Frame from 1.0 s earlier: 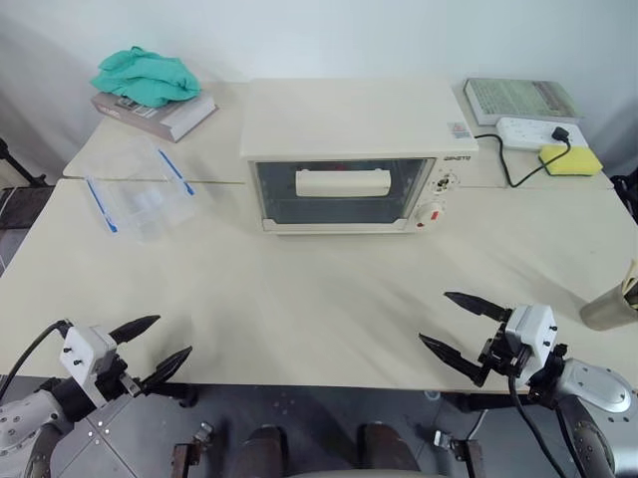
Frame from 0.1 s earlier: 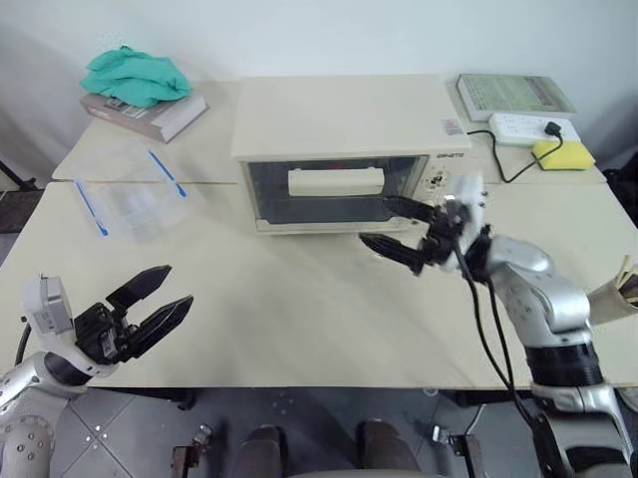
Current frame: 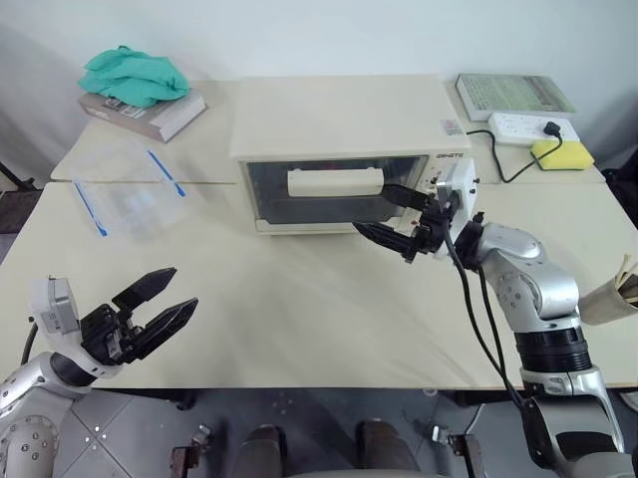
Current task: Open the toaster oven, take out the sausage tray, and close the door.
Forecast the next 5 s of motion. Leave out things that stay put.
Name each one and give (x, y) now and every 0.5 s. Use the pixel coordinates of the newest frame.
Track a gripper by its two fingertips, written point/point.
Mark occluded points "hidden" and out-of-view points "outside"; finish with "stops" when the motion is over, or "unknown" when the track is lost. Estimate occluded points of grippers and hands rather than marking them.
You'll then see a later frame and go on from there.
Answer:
glass oven door with white handle: (334, 192) (339, 203) (345, 232) (345, 240) (340, 263) (332, 270) (330, 271) (327, 271) (329, 271) (331, 271) (339, 270)
metal baking tray: (329, 176) (333, 176) (336, 176) (336, 176) (335, 176) (328, 176) (324, 176) (321, 179) (326, 196) (331, 212) (348, 237)
red sausage: (314, 178) (318, 178) (321, 178) (321, 178) (321, 178) (313, 177) (310, 178) (306, 182) (312, 201) (317, 221) (339, 248)
left gripper: (177, 268)/(198, 298) (193, 254)/(212, 280) (235, 182)/(248, 200) (280, 207)/(287, 211) (297, 252)/(303, 257) (267, 263)/(275, 271) (191, 260)/(221, 290) (184, 261)/(217, 291) (194, 258)/(226, 288) (205, 256)/(234, 286) (213, 260)/(237, 279)
right gripper: (373, 188)/(352, 223) (368, 204)/(347, 246) (367, 243)/(354, 300) (368, 252)/(361, 306) (475, 278)/(447, 322) (397, 183)/(370, 230) (327, 171)/(326, 200) (322, 182)/(324, 188) (326, 209)/(328, 215) (330, 236)/(332, 242) (355, 262)/(357, 268)

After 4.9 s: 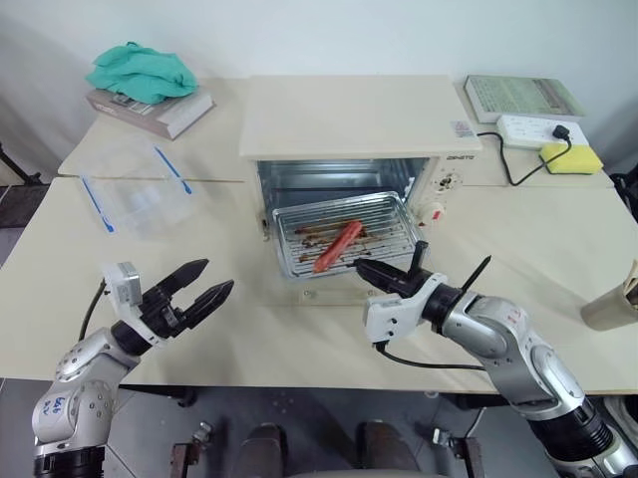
glass oven door with white handle: (340, 270) (336, 270) (336, 270) (337, 270) (337, 270) (337, 270) (339, 270) (336, 267) (337, 208) (343, 193) (349, 193)
metal baking tray: (348, 235) (351, 249) (340, 251) (332, 253) (309, 255) (235, 286) (150, 316) (135, 306) (145, 303) (211, 303) (289, 308)
red sausage: (338, 246) (343, 261) (332, 263) (326, 265) (306, 267) (236, 297) (153, 328) (132, 321) (136, 318) (194, 313) (267, 313)
left gripper: (208, 260)/(234, 281) (245, 260)/(258, 266) (290, 254)/(286, 261) (297, 259)/(293, 266) (278, 260)/(275, 267) (206, 297)/(205, 305) (128, 337)/(129, 345) (113, 330)/(116, 338) (121, 324)/(122, 332) (181, 313)/(180, 321) (254, 308)/(252, 315)
right gripper: (354, 260)/(356, 266) (361, 273)/(364, 279) (352, 275)/(355, 281) (347, 276)/(350, 282) (346, 271)/(347, 294) (385, 268)/(383, 288) (422, 268)/(420, 273) (403, 270)/(402, 274) (408, 214)/(406, 217) (431, 251)/(425, 271) (461, 281)/(445, 322)

